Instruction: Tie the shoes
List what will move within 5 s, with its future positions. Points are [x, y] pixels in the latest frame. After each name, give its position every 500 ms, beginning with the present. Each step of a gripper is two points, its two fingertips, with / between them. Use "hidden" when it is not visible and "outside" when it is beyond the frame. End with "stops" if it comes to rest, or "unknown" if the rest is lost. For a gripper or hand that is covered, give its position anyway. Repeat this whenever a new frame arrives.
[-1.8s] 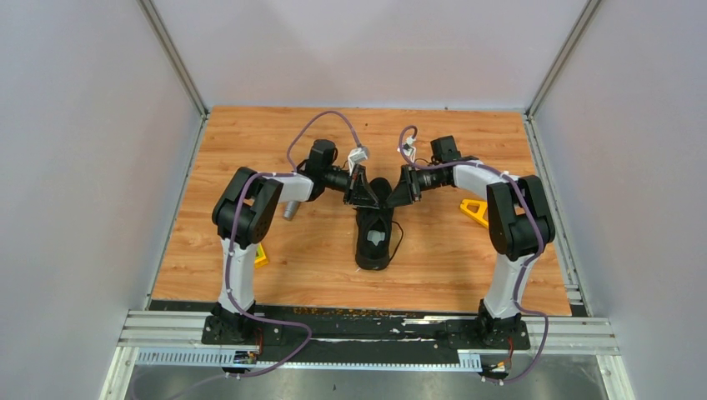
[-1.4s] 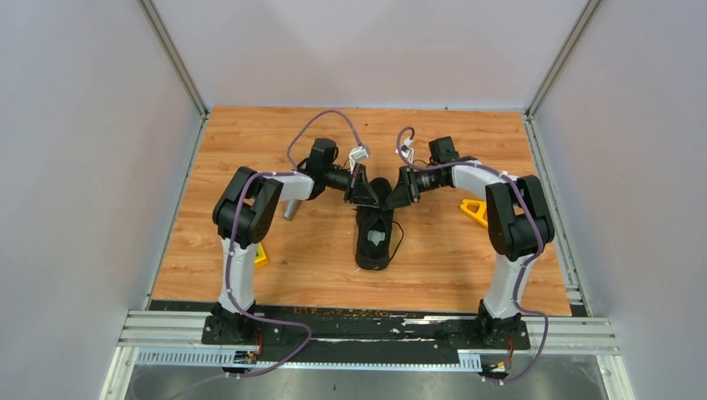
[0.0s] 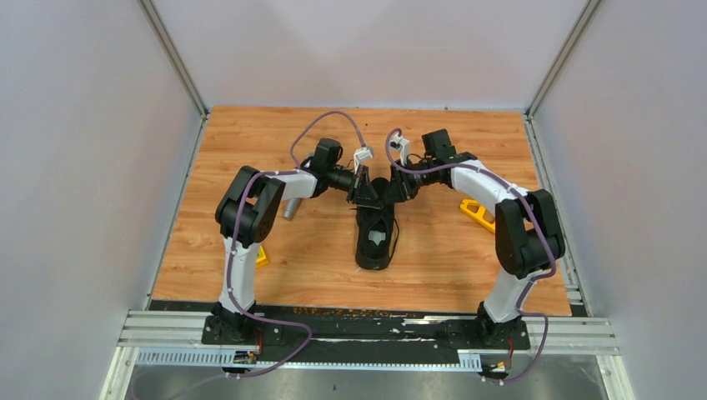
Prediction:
robot's left gripper: [384, 207]/[384, 207] [384, 208]/[384, 208] [384, 207]/[384, 207] [384, 207]/[384, 207] [384, 208]/[384, 208] [384, 208]/[384, 208] [384, 207]/[384, 207] [383, 205]/[383, 209] [376, 192]/[377, 202] [396, 214]/[394, 226] [394, 211]/[393, 217]
robot's right gripper: [381, 202]/[382, 200] [378, 206]/[381, 204] [379, 209]/[381, 208] [383, 208]/[383, 208] [388, 207]/[388, 207] [389, 206]/[390, 206] [395, 200]/[396, 200] [394, 204]/[395, 204] stops

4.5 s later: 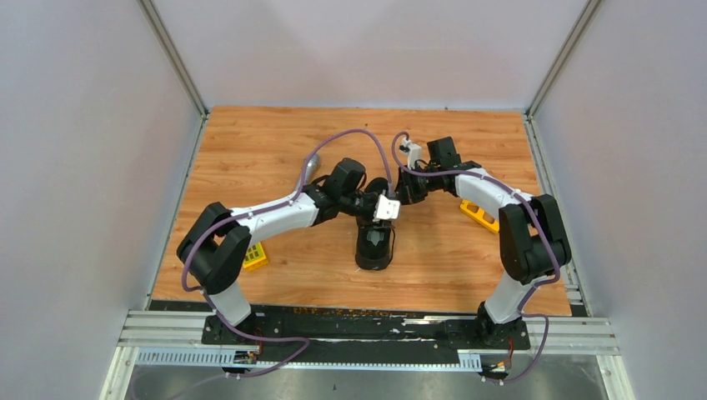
robot's left gripper: [396, 215]/[394, 226] [394, 210]/[393, 215] [387, 200]/[387, 200] [365, 196]/[365, 196] [359, 202]/[359, 202] stops
robot's right gripper: [390, 203]/[390, 203] [389, 204]/[390, 203] [390, 203]/[390, 203] [392, 201]/[393, 201] [400, 185]/[400, 185] [390, 193]/[398, 195] [387, 202]/[394, 210] [384, 198]/[388, 208] [383, 196]/[387, 204] [382, 200]/[384, 203] [386, 187]/[387, 188]

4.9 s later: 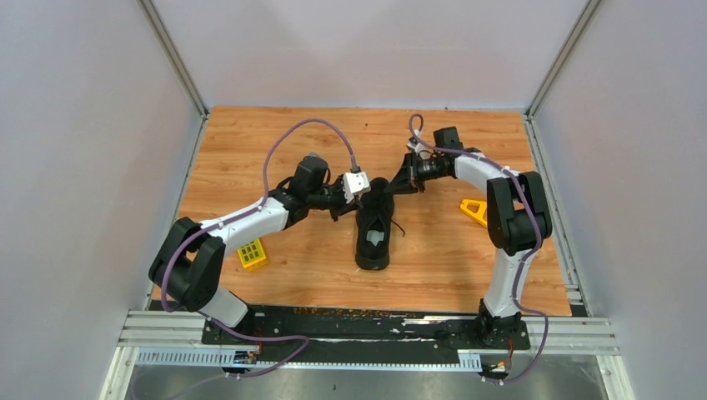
robot's left gripper: [362, 206]/[362, 206] [360, 199]/[360, 199] [358, 209]/[358, 209] [350, 215]/[350, 215] [344, 209]/[344, 209] [345, 206]/[345, 206] [344, 209]/[344, 209] [341, 209]/[341, 209] [341, 206]/[341, 206] stops
robot's right gripper: [385, 191]/[386, 191] [394, 182]/[395, 183] [395, 179]/[396, 179] [401, 187]/[402, 187] [407, 193]/[408, 193] [414, 197]/[415, 197] stops

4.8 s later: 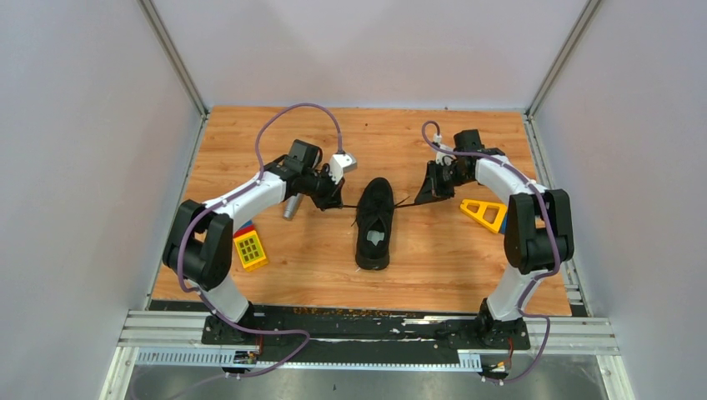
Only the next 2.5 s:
robot's left gripper: [341, 205]/[341, 205] [338, 206]/[338, 206] [338, 206]/[338, 206] [338, 206]/[338, 206] [337, 208]/[337, 208] [314, 182]/[328, 201]
robot's right gripper: [417, 201]/[418, 202] [419, 201]/[419, 202] [419, 200]/[419, 200] [419, 200]/[419, 200] [418, 199]/[419, 199] [423, 175]/[446, 173]

